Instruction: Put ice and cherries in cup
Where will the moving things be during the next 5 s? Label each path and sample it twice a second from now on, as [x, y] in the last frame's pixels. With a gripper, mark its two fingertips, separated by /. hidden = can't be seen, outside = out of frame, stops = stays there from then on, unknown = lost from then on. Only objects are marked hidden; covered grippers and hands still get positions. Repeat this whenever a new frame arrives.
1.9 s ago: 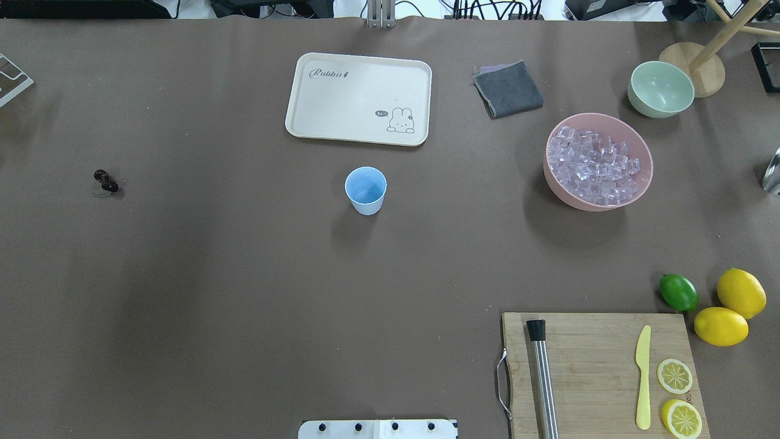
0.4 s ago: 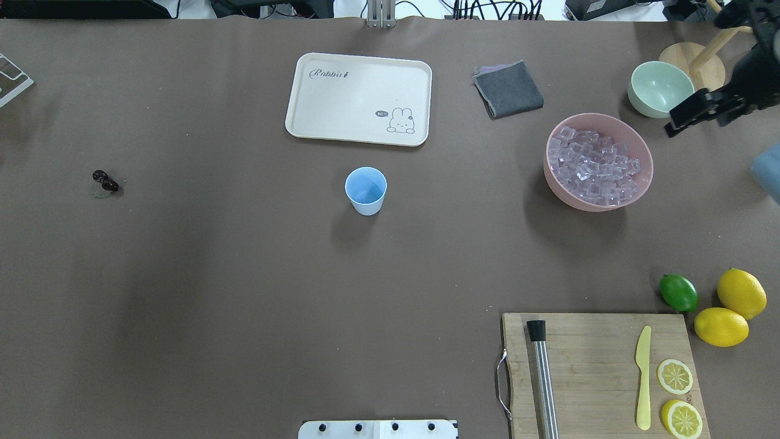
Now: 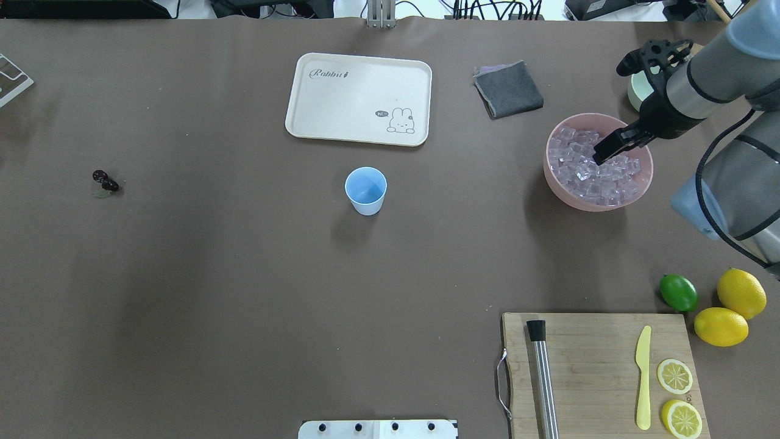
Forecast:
clear ice cube: [580, 174] [580, 174] [580, 174] [580, 174] [575, 165] [564, 145] [498, 148] [399, 164] [371, 166] [367, 195] [367, 195]
robot's right gripper: [596, 159]/[634, 143] [570, 166]/[603, 151] [572, 170]/[596, 159] [571, 176]/[593, 165] [580, 176]/[589, 171] [575, 149]/[585, 146] [490, 148]/[502, 146] [391, 169]/[404, 169] [364, 167]/[377, 167] [359, 171]/[380, 172] [411, 169]/[458, 167]

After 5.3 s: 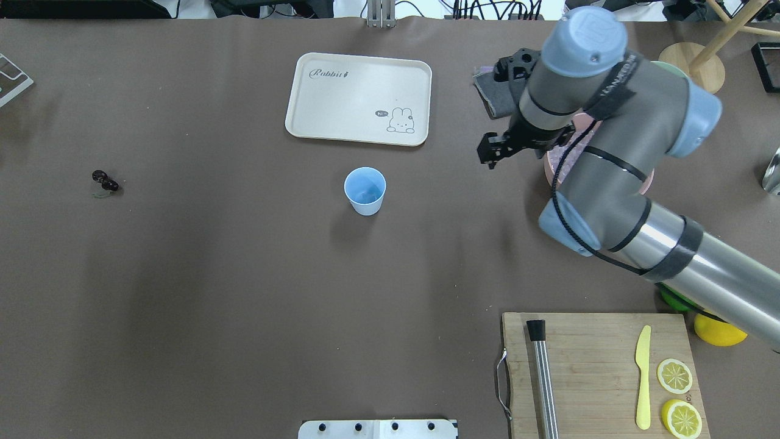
clear ice cube: hidden [586, 183] [586, 183] [586, 183] [586, 181] [585, 164] [516, 161] [422, 170] [362, 180] [360, 193] [360, 195]
robot's right gripper: [489, 164]/[533, 155] [578, 168]/[617, 153] [589, 175]/[624, 158] [590, 180]/[621, 164] [594, 179]/[613, 169] [595, 162]/[607, 157] [515, 160]/[529, 157] [390, 176]/[404, 176] [360, 179]/[373, 179] [358, 177]/[401, 179] [457, 162]/[502, 159]

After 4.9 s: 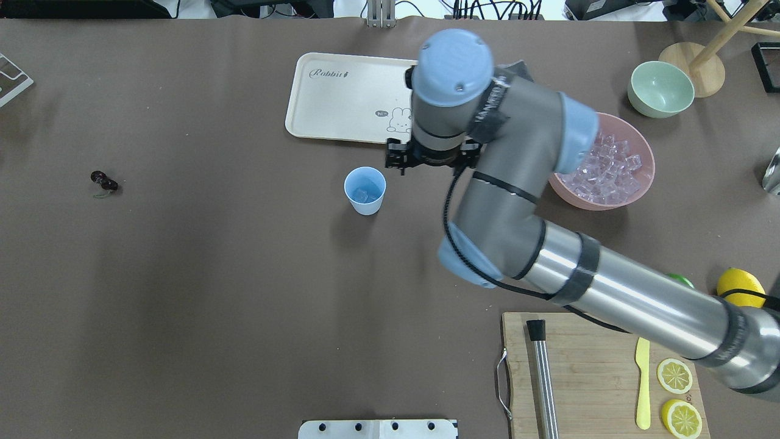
robot's right gripper: [425, 166]/[471, 165] [528, 163]/[571, 155] [573, 154]/[614, 141] [575, 143]/[610, 119] [566, 144]/[597, 116] [564, 152]/[588, 130] [570, 147]/[580, 137] [569, 143]/[580, 134] [568, 144]/[582, 132] [569, 143]/[578, 135] [579, 132]/[587, 124]

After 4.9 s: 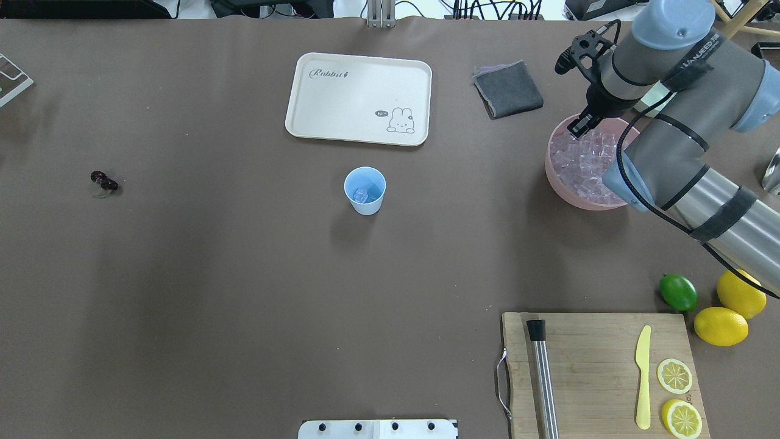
clear ice cube: [573, 134] [505, 157] [446, 173] [399, 178] [363, 183] [363, 194] stops
robot's left gripper: outside outside outside outside outside outside outside outside/[25, 130] outside/[39, 127] [4, 115]/[47, 123] [44, 133]/[86, 144]
robot's right gripper: [576, 135]/[584, 128] [538, 144]/[549, 139] [416, 182]/[430, 179] [358, 182]/[372, 181] [357, 182]/[373, 180] [347, 179]/[393, 173] [459, 150]/[509, 142] [662, 86]/[713, 81] outside outside outside

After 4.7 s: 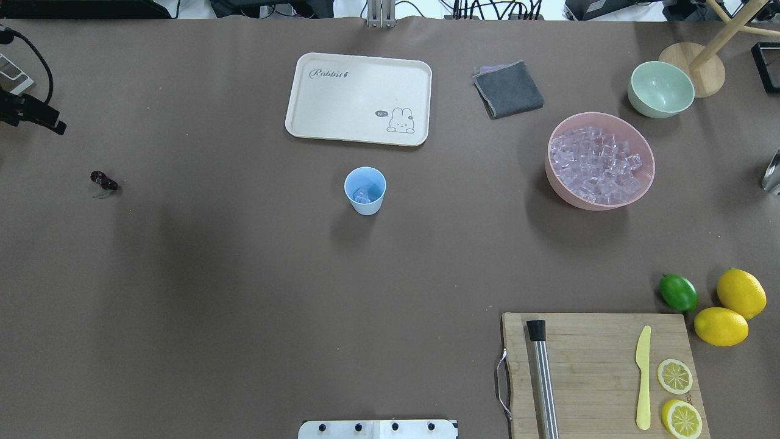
pair of dark cherries: [106, 182] [106, 182] [106, 182] [106, 182] [106, 183] [107, 191] [122, 189] [170, 164] [218, 139] [282, 135] [360, 167]
robot's left gripper: [18, 121]/[61, 129] [61, 143]/[100, 155] [80, 158]/[117, 168] [89, 165]/[121, 173] [97, 175]/[127, 182] [99, 181]/[119, 186] [103, 183]/[114, 186] [111, 162]/[122, 165] [168, 106]/[181, 106] [285, 134]/[298, 131] [346, 163]/[359, 159]

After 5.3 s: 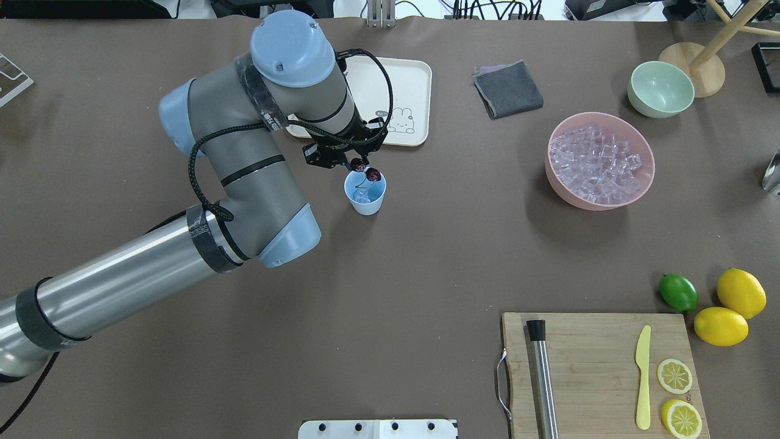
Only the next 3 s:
pair of dark cherries: [364, 171] [368, 189] stops
robot's left gripper: [347, 167]/[365, 161] [304, 170]/[350, 154] [145, 122]/[194, 113] outside outside outside outside

